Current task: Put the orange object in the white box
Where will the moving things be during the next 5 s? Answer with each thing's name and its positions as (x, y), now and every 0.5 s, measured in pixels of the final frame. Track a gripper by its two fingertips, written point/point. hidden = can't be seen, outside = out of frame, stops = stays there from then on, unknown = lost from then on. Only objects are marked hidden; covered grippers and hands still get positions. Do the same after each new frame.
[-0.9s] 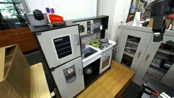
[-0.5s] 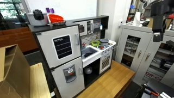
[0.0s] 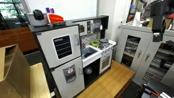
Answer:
gripper: (159, 41)/(156, 42) (159, 42)/(156, 42) (146, 42)/(141, 43) (118, 40)/(111, 41) (116, 33)/(109, 34) (116, 33)/(108, 34) (110, 39)/(103, 40) (108, 44)/(102, 46) (108, 44)/(102, 46) (109, 46)/(103, 47) (108, 45)/(103, 47)

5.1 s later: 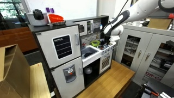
small orange toy: (102, 47) (102, 47) (102, 47) (102, 47) (104, 43) (106, 39) (106, 39) (107, 40) (108, 40) hidden hidden
gripper: (107, 45)/(102, 47) (105, 46)/(100, 48) (103, 47)/(101, 49) (103, 47)/(101, 48) (106, 42)/(104, 42) (107, 40)/(105, 40) (107, 39)/(106, 39) (108, 42)/(106, 42) (109, 38)/(105, 38) (108, 38)/(103, 38) (110, 36)/(105, 36)

